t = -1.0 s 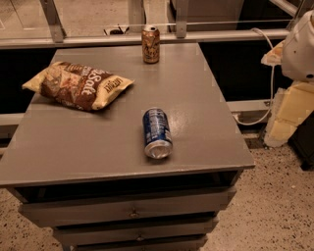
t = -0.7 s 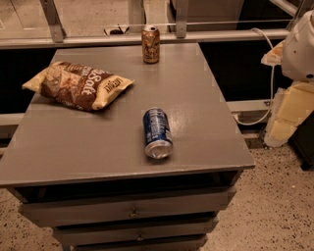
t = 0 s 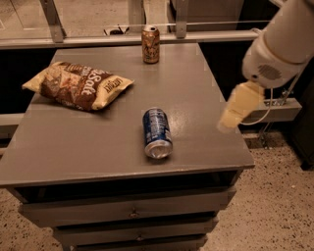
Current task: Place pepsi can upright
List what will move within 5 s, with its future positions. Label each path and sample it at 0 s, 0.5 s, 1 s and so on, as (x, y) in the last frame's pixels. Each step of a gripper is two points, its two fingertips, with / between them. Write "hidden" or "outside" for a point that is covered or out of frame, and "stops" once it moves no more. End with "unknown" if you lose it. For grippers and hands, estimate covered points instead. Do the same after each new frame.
blue Pepsi can: (158, 133) (158, 133) (158, 133) (158, 133) (158, 133) (158, 133) (160, 132) (162, 122) (170, 105) (175, 88) (183, 81)
robot gripper with yellow fingers: (223, 128)/(250, 69) (188, 116)/(231, 73) (152, 104)/(211, 78) (132, 105)/(201, 87) (123, 115)/(195, 102) (129, 125)/(189, 113) (143, 132)/(176, 124) (145, 122)/(176, 111) (151, 104)/(180, 93) (155, 82)/(176, 72) (163, 74)/(178, 60)

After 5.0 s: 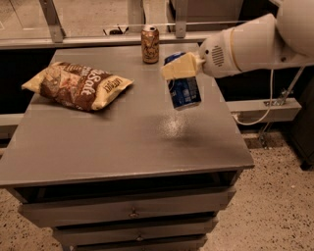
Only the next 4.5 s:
blue Pepsi can: (183, 81) (189, 89) (184, 86) (179, 84) (177, 88) (176, 92) (179, 96) (183, 100) (186, 101) (186, 101)
robot gripper with yellow fingers: (163, 74)/(178, 60) (171, 84)/(185, 65) (167, 83)/(182, 60) (163, 84)/(178, 58) (163, 89)/(176, 62) (164, 93)/(174, 67) (168, 98)/(177, 72) (175, 106)/(184, 74) (185, 121)/(196, 69) (198, 121)/(213, 66)

